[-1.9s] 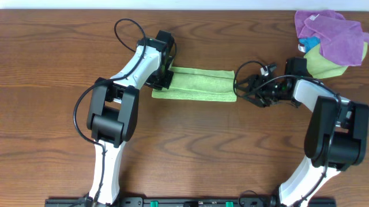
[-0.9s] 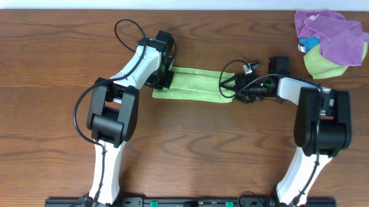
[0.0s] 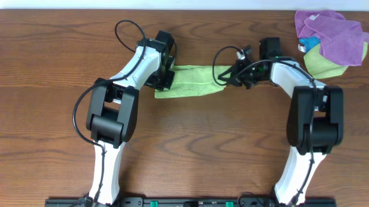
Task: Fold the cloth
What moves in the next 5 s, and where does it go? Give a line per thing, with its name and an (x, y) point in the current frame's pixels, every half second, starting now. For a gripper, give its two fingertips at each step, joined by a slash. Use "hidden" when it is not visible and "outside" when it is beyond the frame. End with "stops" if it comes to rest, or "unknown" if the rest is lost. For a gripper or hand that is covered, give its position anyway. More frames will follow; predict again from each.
green cloth: (192, 81) (185, 81) (181, 81) (181, 81) (176, 82) (175, 82) (173, 82) (170, 83) (166, 84) stops
robot's left gripper: (161, 89)/(161, 89) (163, 89)/(164, 90) (166, 82)/(166, 82) (148, 69)/(149, 69) (131, 91)/(132, 91) (132, 104)/(133, 104) (132, 104)/(133, 104) (132, 104)/(133, 104) (132, 104)/(133, 104) (135, 108)/(135, 108) (135, 107)/(135, 107)
robot's right gripper: (218, 77)/(218, 77) (201, 74)/(201, 74) (192, 81)/(192, 81) (191, 81)/(191, 81) (180, 82)/(180, 82) (178, 81)/(178, 81) (174, 79)/(174, 79) (165, 82)/(165, 82) (166, 84)/(166, 84) (163, 85)/(164, 85) (161, 89)/(161, 89)

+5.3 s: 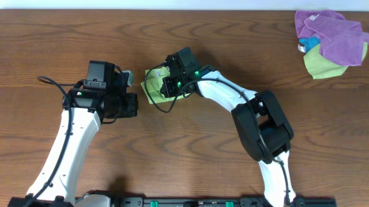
robot's left gripper: (135, 107)/(135, 107) (135, 107)/(135, 107) (133, 103)/(133, 103) (119, 101)/(120, 101) (120, 101)/(121, 101) (121, 101)/(121, 101) (122, 101)/(122, 101) (122, 101)/(122, 101) (121, 98)/(122, 98) (124, 94)/(148, 93) (137, 92)/(161, 94)
robot's right gripper: (161, 91)/(161, 91) (147, 90)/(167, 87) (144, 73)/(166, 71) (166, 74)/(166, 74) (156, 75)/(156, 75) (158, 80)/(158, 80) (157, 82)/(157, 82) (159, 84)/(159, 84) (153, 59)/(165, 57) (193, 57)/(221, 52) (242, 62)/(283, 54)

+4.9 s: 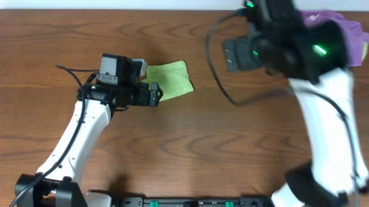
green cloth: (169, 82) (169, 82) (169, 82) (169, 82) (169, 82) (169, 82) (160, 71) (151, 60) (127, 54) (101, 52) (107, 51)
robot's left gripper: (138, 92)/(161, 94) (139, 93)/(163, 94) (136, 93)/(161, 93) (132, 89)/(154, 85) (141, 95)/(160, 88) (151, 89)/(162, 83) (163, 87)/(164, 87) (152, 64)/(152, 64) (115, 50)/(116, 50) (97, 48)/(98, 48) (109, 45)/(109, 45)
robot's right gripper: (231, 55)/(270, 47) (273, 129)/(315, 126) (260, 144)/(294, 144) (257, 141)/(291, 141) (257, 141)/(291, 141) (255, 141)/(288, 140) (254, 140)/(287, 140) (254, 141)/(287, 140) (254, 141)/(287, 140) (253, 138)/(286, 137) (253, 138)/(286, 137)

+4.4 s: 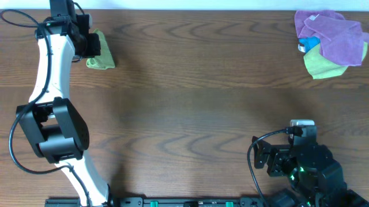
green cloth: (100, 52) (106, 51) (112, 50) (105, 51) (95, 53) (95, 53) (95, 53) (96, 53) (106, 50) (116, 49) (112, 49)
robot's left gripper: (93, 50)/(94, 50) (108, 44)/(108, 44) (101, 51)/(102, 51) (70, 52)/(91, 50) (79, 52)/(96, 49) (99, 36)/(100, 36) (92, 46)/(93, 46) (97, 55)/(97, 55) (111, 52)/(112, 52) (119, 52)/(120, 52) (110, 52)/(110, 52)

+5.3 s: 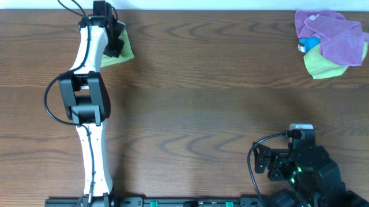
robot's left gripper: (110, 52)/(110, 52) (108, 45)/(109, 46) (114, 47)/(115, 47) (100, 28)/(124, 35) (101, 42)/(130, 41) (77, 91)/(121, 96) (86, 145)/(122, 146) (95, 140)/(129, 142) (94, 141)/(129, 142) (82, 114)/(119, 114) (56, 114)/(92, 108)
robot's right gripper: (253, 144)/(286, 144) (253, 144)/(286, 144) (254, 144)/(287, 145) (255, 145)/(288, 146) (259, 133)/(292, 135) (300, 171)/(339, 173) (302, 179)/(340, 180) (293, 171)/(330, 173) stops

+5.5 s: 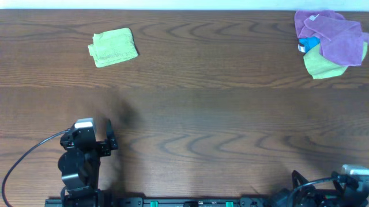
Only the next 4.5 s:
robot's right gripper: (293, 171)/(330, 172) (293, 171)/(330, 172) (293, 171)/(330, 172) (293, 171)/(330, 172) (309, 149)/(348, 155) (298, 123)/(339, 129) (276, 129)/(309, 135) (270, 133)/(300, 139) stops

